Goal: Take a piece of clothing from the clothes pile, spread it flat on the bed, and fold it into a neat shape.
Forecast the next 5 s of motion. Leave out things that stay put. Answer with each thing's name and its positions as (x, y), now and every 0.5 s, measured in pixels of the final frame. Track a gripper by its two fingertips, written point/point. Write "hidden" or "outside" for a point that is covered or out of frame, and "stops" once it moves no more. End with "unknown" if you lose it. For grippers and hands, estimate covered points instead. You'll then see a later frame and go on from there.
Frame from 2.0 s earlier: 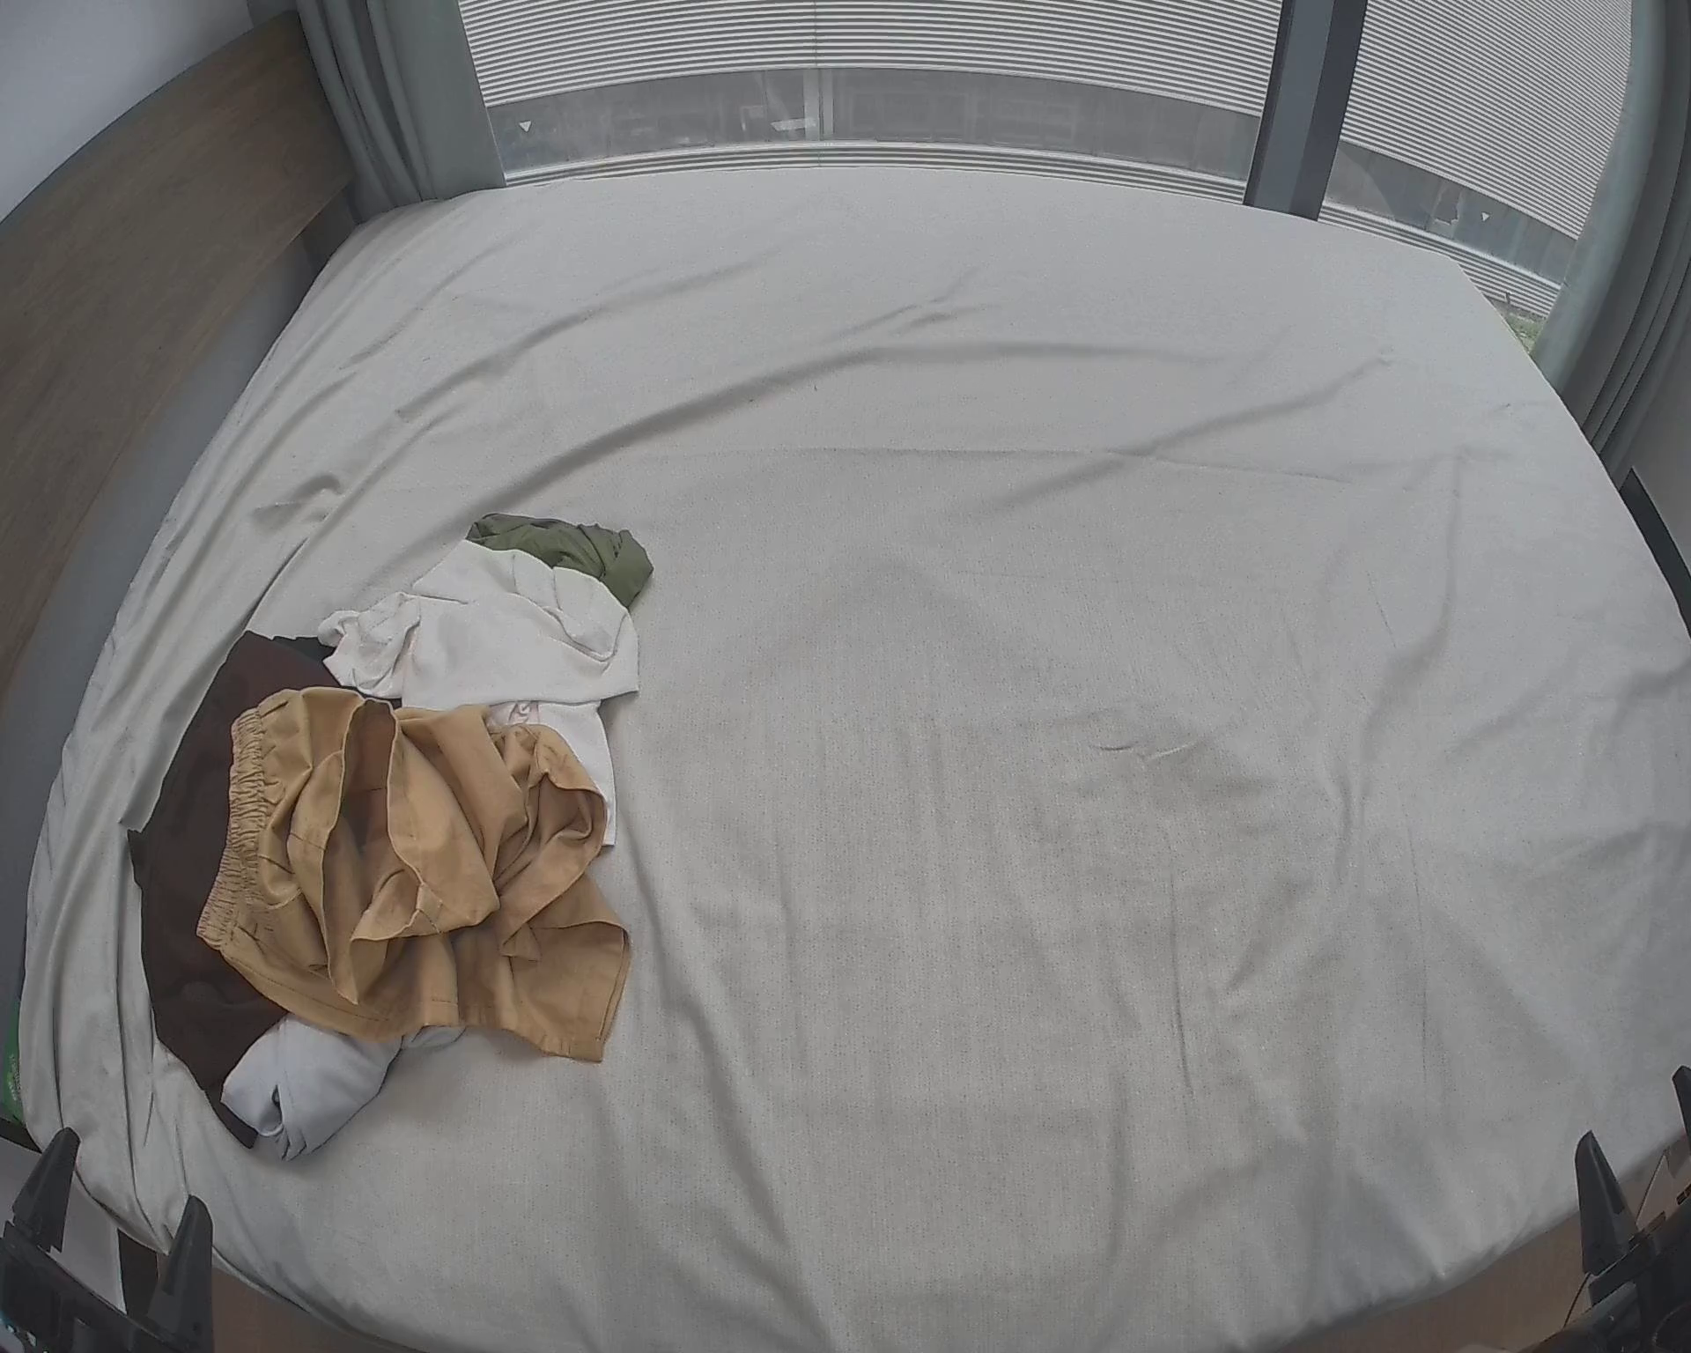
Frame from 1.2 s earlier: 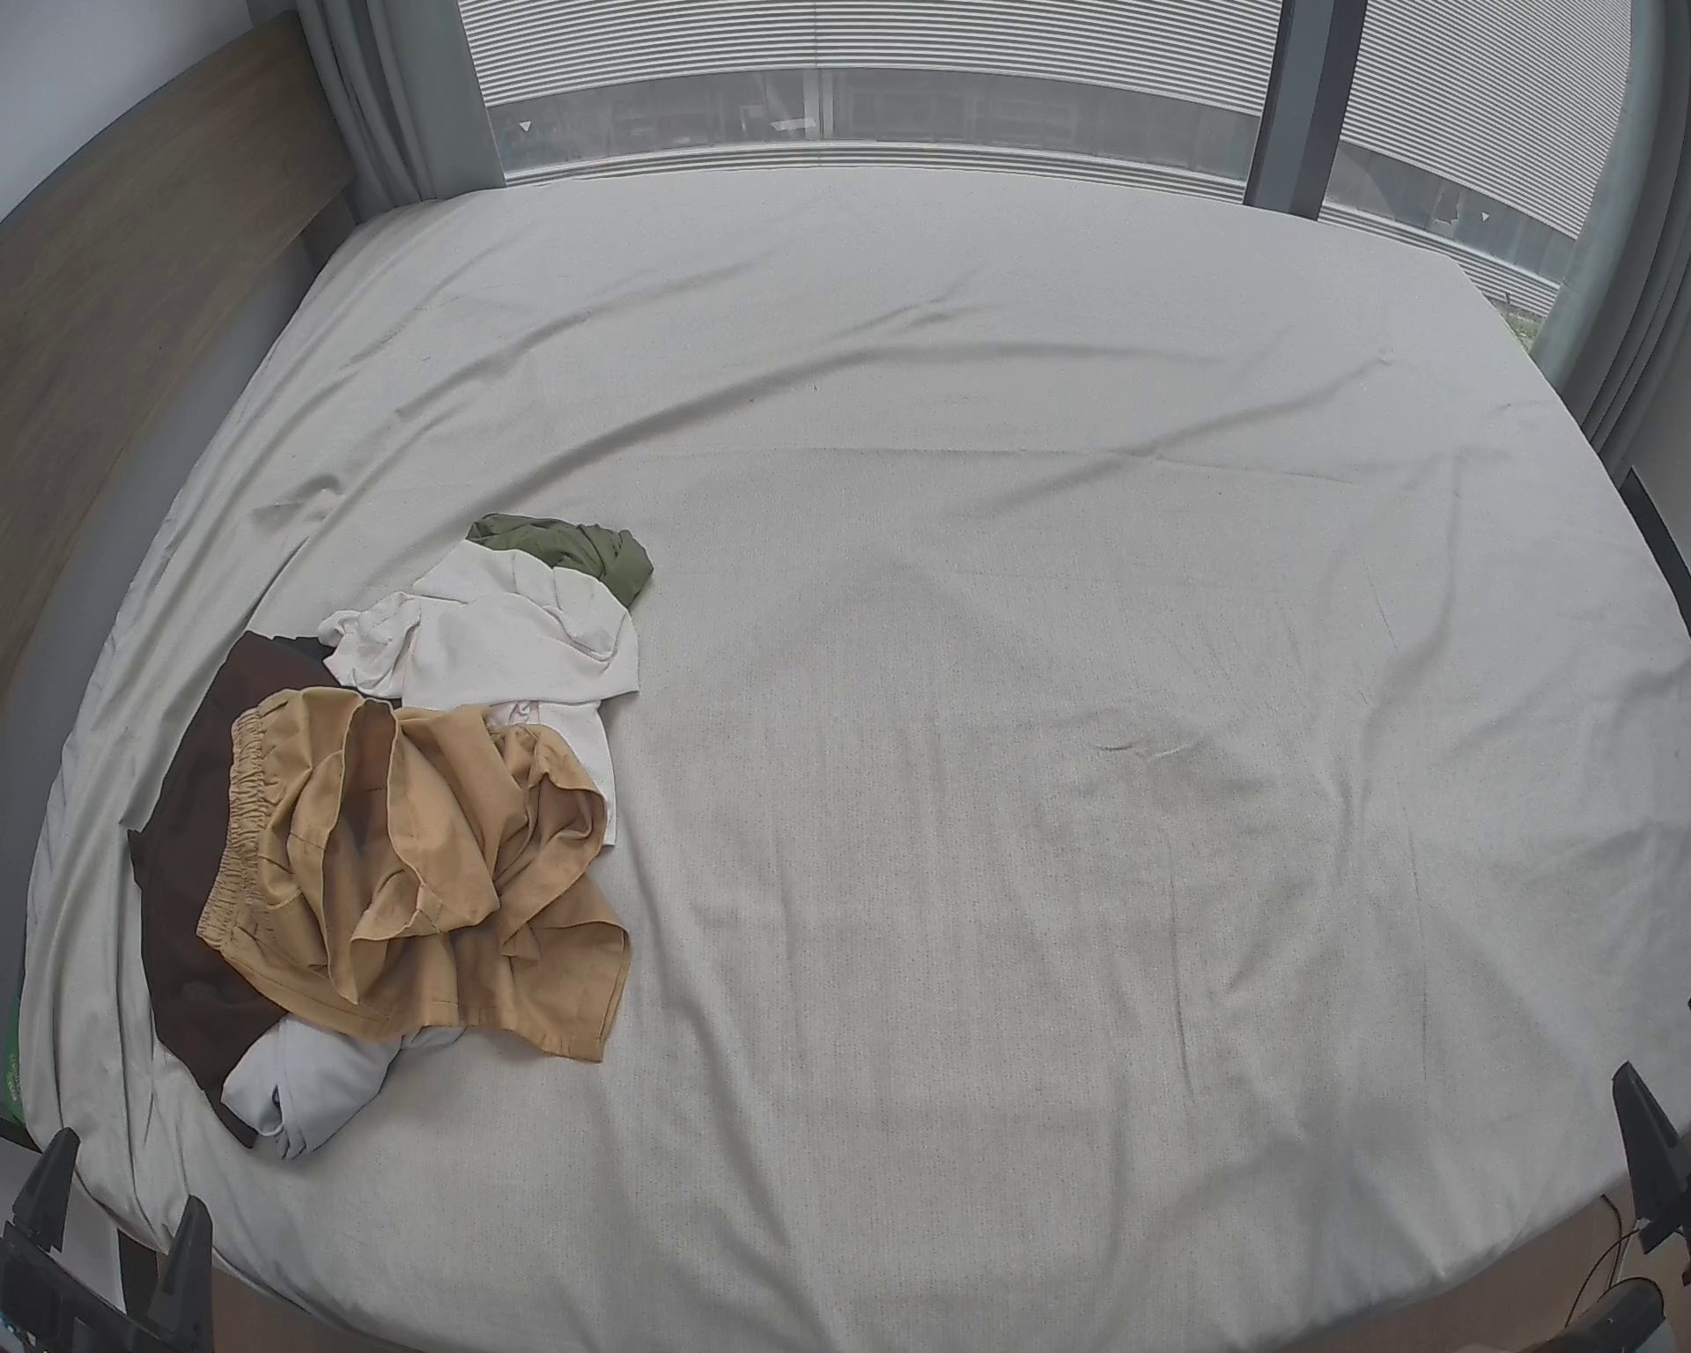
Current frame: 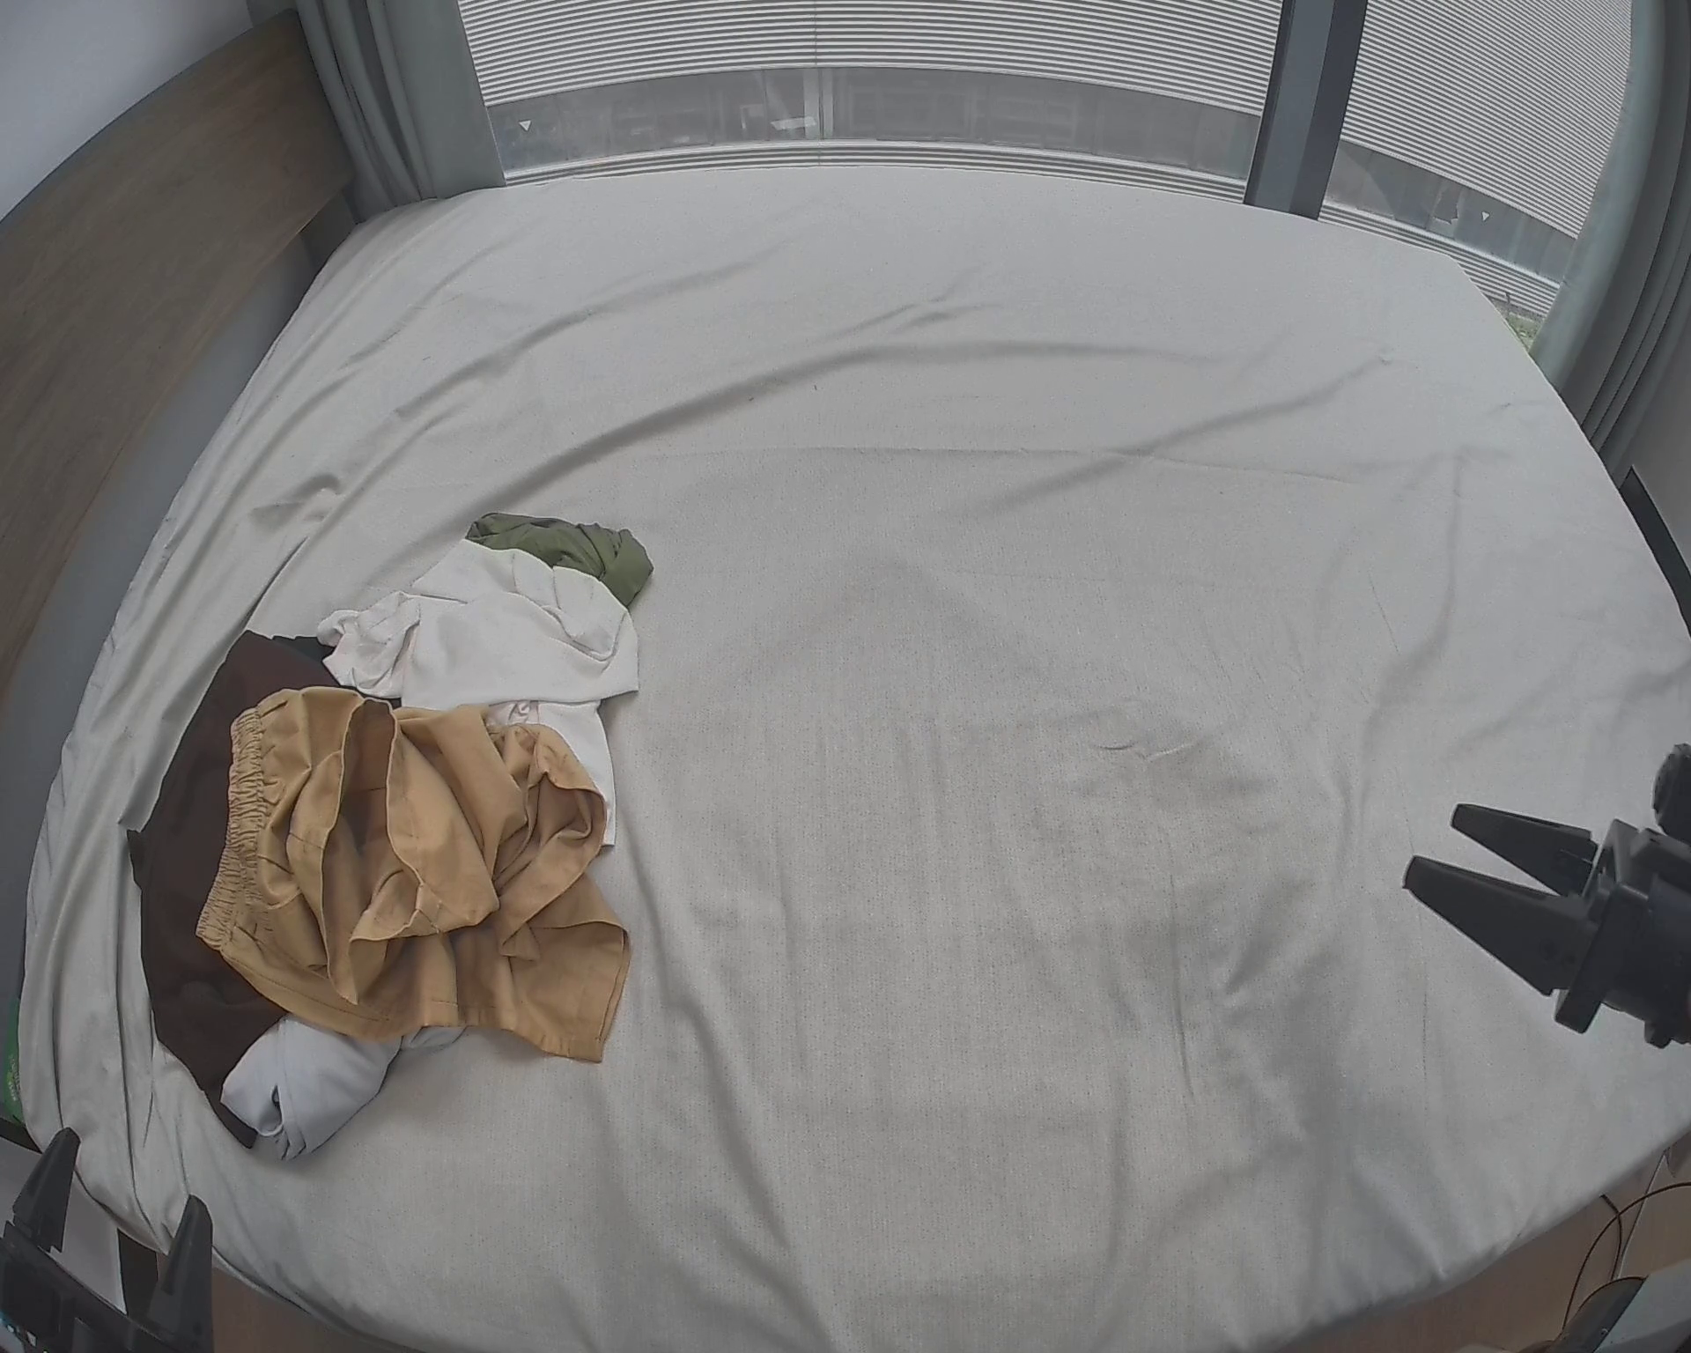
robot's right gripper: (1408, 852)/(1452, 801) (1199, 835)/(1271, 788) (923, 842)/(1039, 794) (716, 906)/(848, 860) (613, 960)/(743, 914) (550, 1019)/(675, 976) (517, 1029)/(641, 1002) (506, 1014)/(629, 1000) (491, 1015)/(613, 1009) (563, 1013)/(570, 1012) (605, 1023)/(611, 1023)

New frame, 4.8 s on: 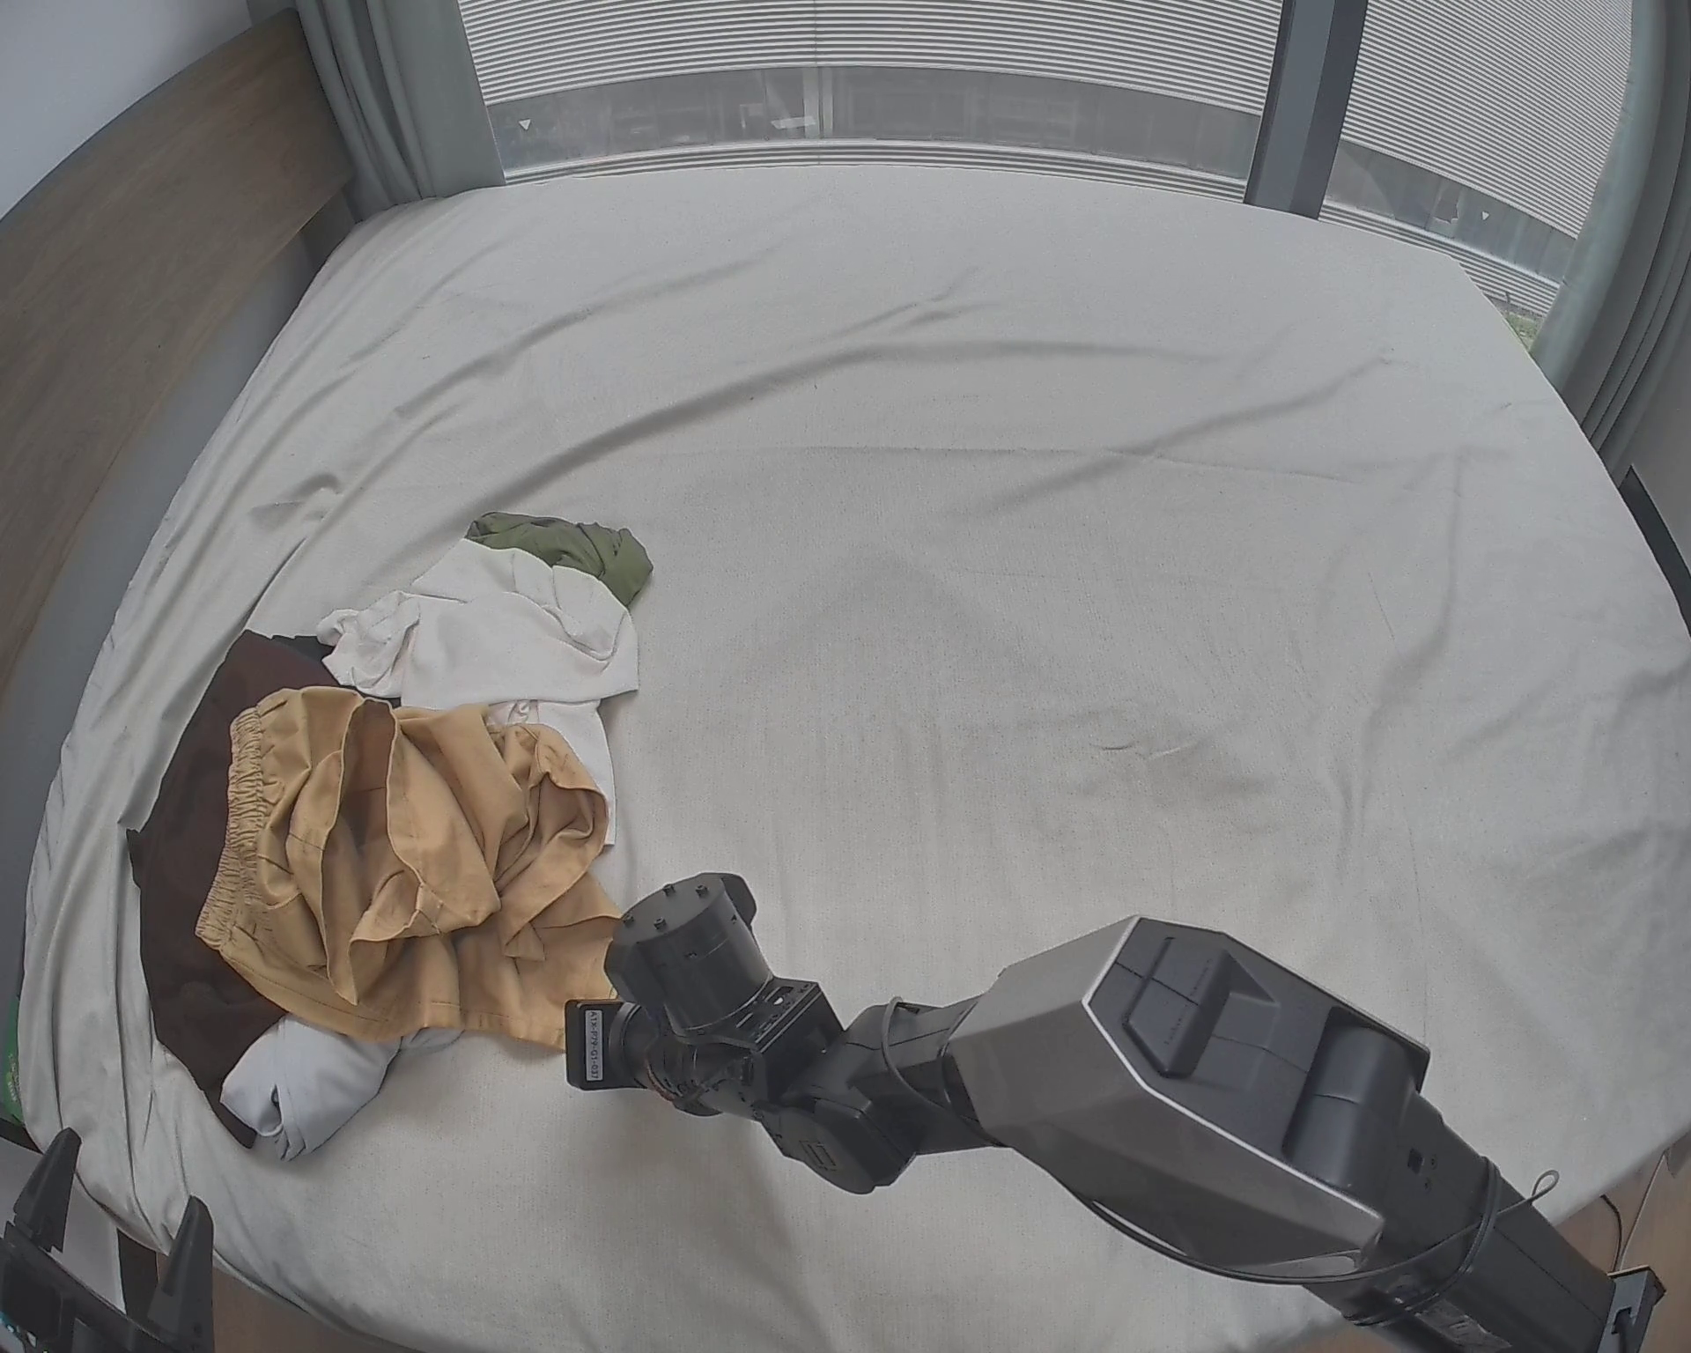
tan drawstring shorts: (415, 872) (429, 878) (448, 886) (496, 900) (559, 915) (635, 942) (712, 975) (774, 999) (823, 1018) (845, 1028) (845, 1029)
robot's right gripper: (582, 1011)/(589, 1011) (627, 1021)/(634, 1021) (696, 1010)/(703, 1010) (822, 997)/(829, 997) (930, 1014)/(937, 1014) (1008, 1044)/(1015, 1044) (1102, 1067)/(1109, 1067) (1173, 1080)/(1179, 1079) (1226, 1093)/(1232, 1092) (1247, 1106)/(1252, 1105) (1261, 1108)/(1267, 1107)

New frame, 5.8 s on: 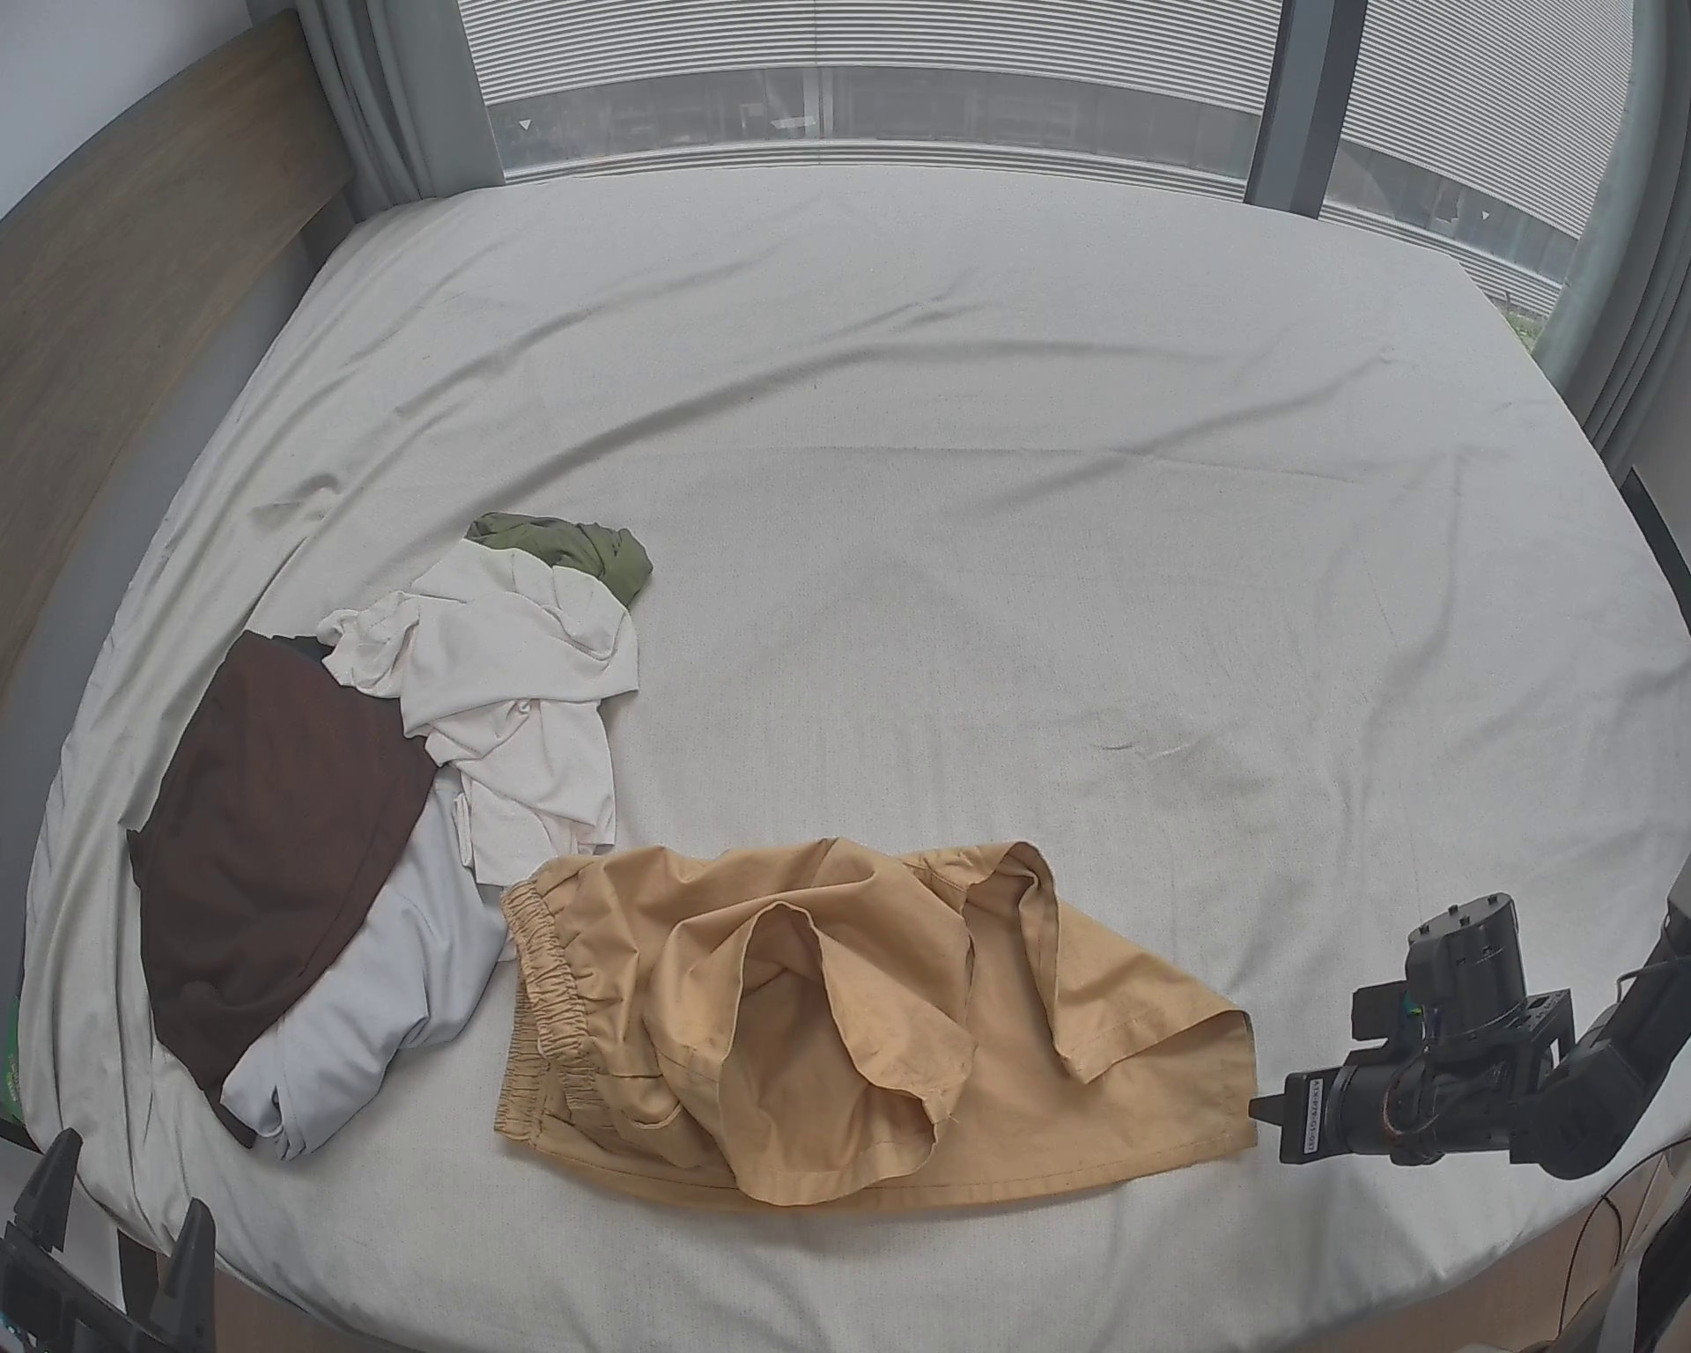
robot's left gripper: (77, 1131)/(197, 1202) (77, 1131)/(197, 1202) (84, 1133)/(209, 1213) outside (158, 604)/(159, 622) (438, 823)/(527, 894) (449, 993)/(536, 1048) (472, 1046)/(557, 1087) (516, 1067)/(601, 1096) (542, 1060)/(626, 1087) (577, 1051)/(656, 1072)
robot's right gripper: (1247, 1089)/(1264, 1086) (1099, 1057)/(1199, 1015) (968, 1109)/(1066, 1035) (959, 1079)/(1057, 1008) (1037, 960)/(1113, 901) (1066, 942)/(1138, 887) (1041, 940)/(1116, 881) (1033, 922)/(1107, 864) stops

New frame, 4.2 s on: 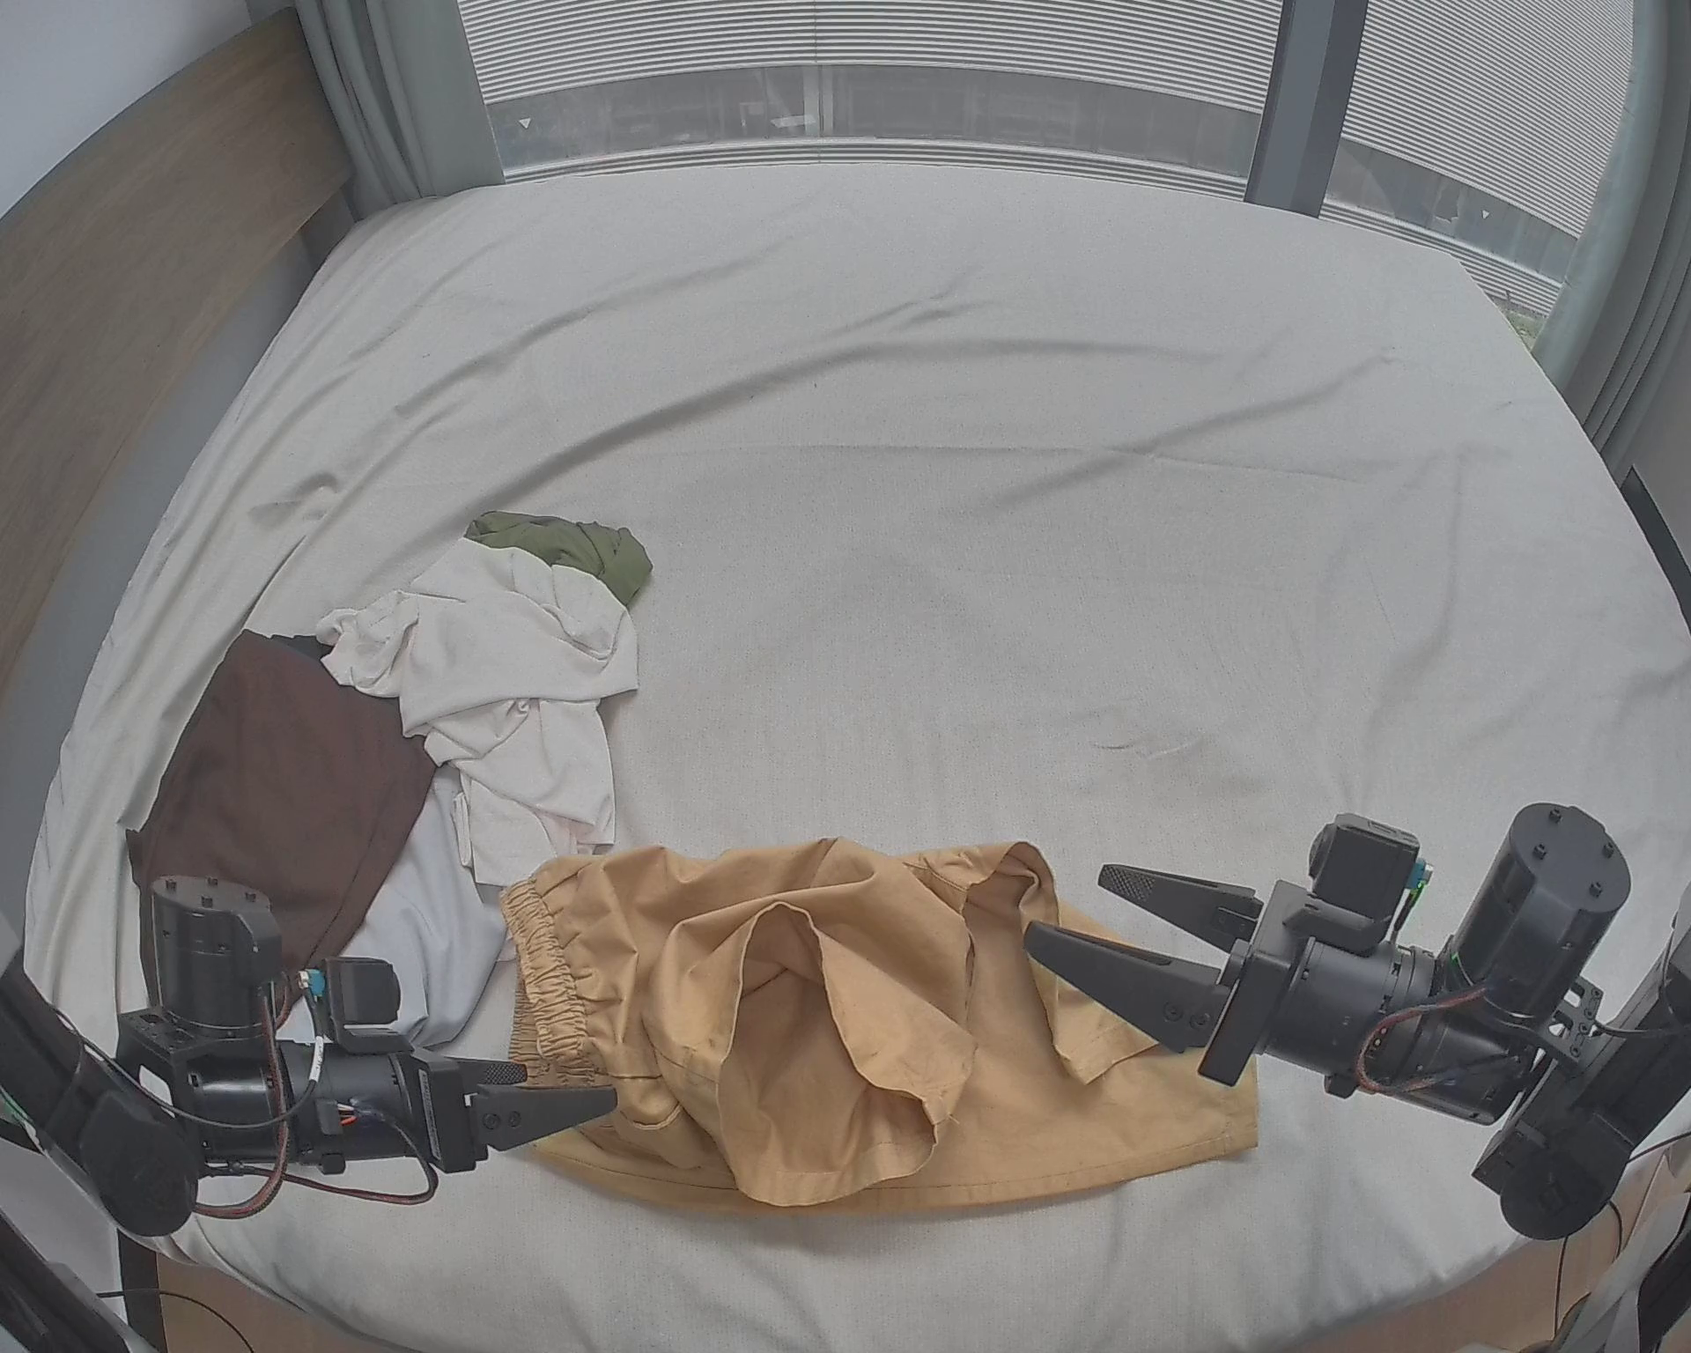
robot's left gripper: (526, 1068)/(611, 1095) (549, 1050)/(633, 1080) (601, 1074)/(680, 1101) (621, 1112)/(682, 1134) (646, 1021)/(650, 1023) (613, 875)/(617, 875) (603, 870)/(607, 871) (617, 890)/(620, 891) (630, 914)/(634, 915) stops
robot's right gripper: (1036, 922)/(1111, 864) (1037, 923)/(1112, 865) (1038, 926)/(1112, 869) (1037, 929)/(1111, 871) (1037, 929)/(1112, 872) (1030, 937)/(1106, 879) (955, 904)/(1035, 857) (814, 847)/(908, 835) (751, 837)/(849, 843) (766, 841)/(786, 842) (820, 794)/(824, 795)

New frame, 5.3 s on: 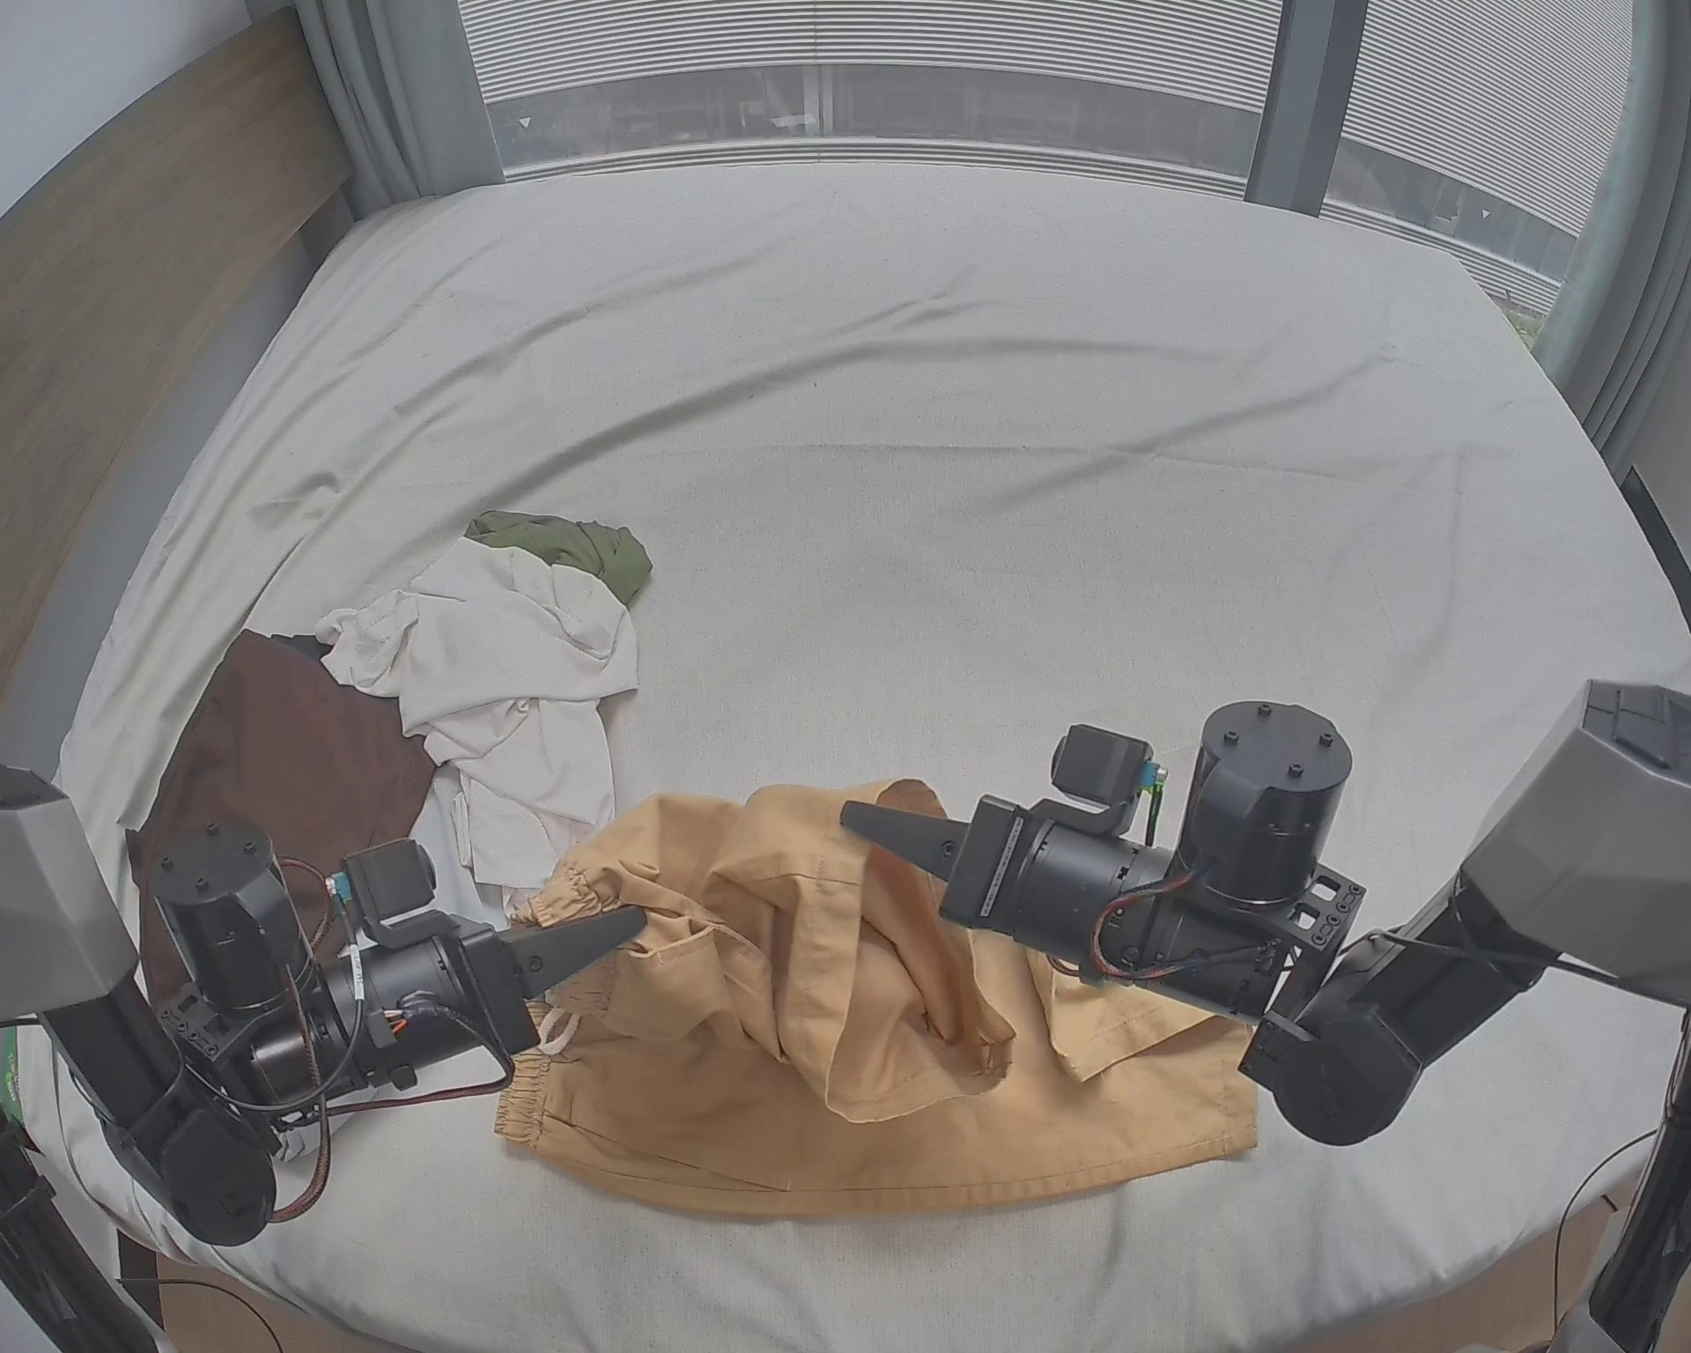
tan drawstring shorts: (848, 1009) (848, 1008) (848, 1007) (848, 999) (869, 970) (877, 959) (887, 931) (893, 896) (894, 863) (908, 856) (913, 855)
robot's left gripper: (634, 913)/(638, 914) (633, 910)/(638, 910) (635, 910)/(639, 911) (630, 873)/(635, 874) (627, 784)/(630, 784) (625, 767)/(629, 768) (586, 698)/(590, 699) (541, 648)/(545, 648) (499, 619)/(502, 619) (508, 659)/(511, 659) (494, 658)/(498, 657)
robot's right gripper: (845, 803)/(856, 806) (758, 825)/(850, 848) (765, 849)/(790, 854) (851, 793)/(855, 795) (1095, 707)/(1097, 709) (1149, 684)/(1150, 686) (1216, 626)/(1217, 628) (1265, 576)/(1266, 579) (1303, 533)/(1303, 535) (1330, 496)/(1330, 499) (1339, 496)/(1339, 499)

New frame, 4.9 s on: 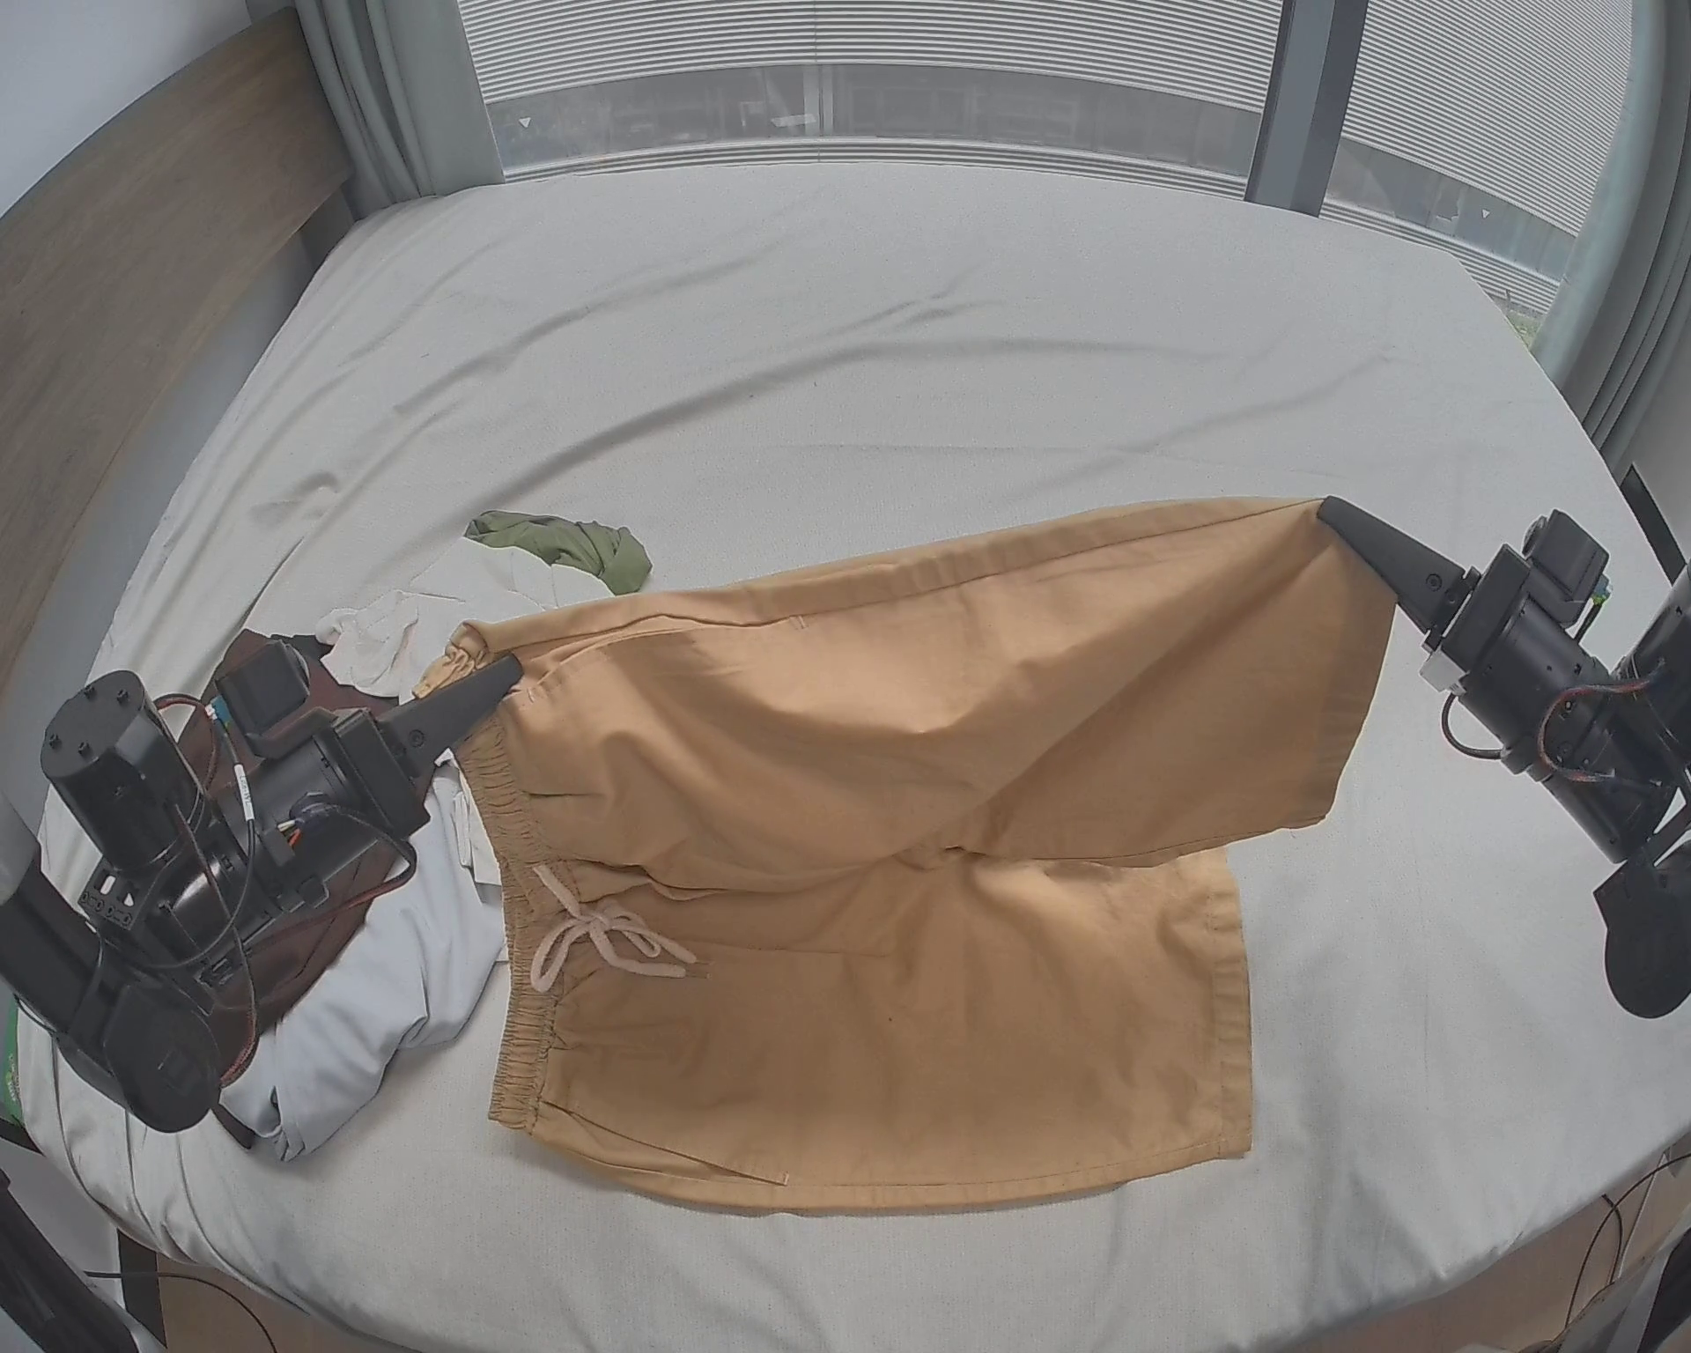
tan drawstring shorts: (914, 856) (908, 849) (904, 847) (906, 863) (902, 860) (894, 845) (886, 834) (878, 841) (869, 848) (868, 858) (867, 867)
robot's left gripper: (502, 663)/(506, 662) (486, 652)/(489, 651) (471, 624)/(475, 624) (496, 688)/(499, 688) (501, 633)/(505, 632) (521, 628)/(525, 626) (526, 583)/(531, 581) (544, 571)/(549, 570) (524, 587)/(591, 558) (510, 661)/(584, 626) (462, 773)/(535, 749)
robot's right gripper: (1335, 495)/(1336, 498) (1339, 503)/(1339, 506) (1344, 489)/(1344, 492) (1336, 523)/(1337, 526) (1296, 512)/(1297, 514) (1271, 496)/(1272, 499) (1234, 468)/(1235, 471) (1212, 473)/(1214, 475) (1186, 461)/(1215, 497) (1210, 526)/(1246, 568) (1213, 632)/(1262, 652)

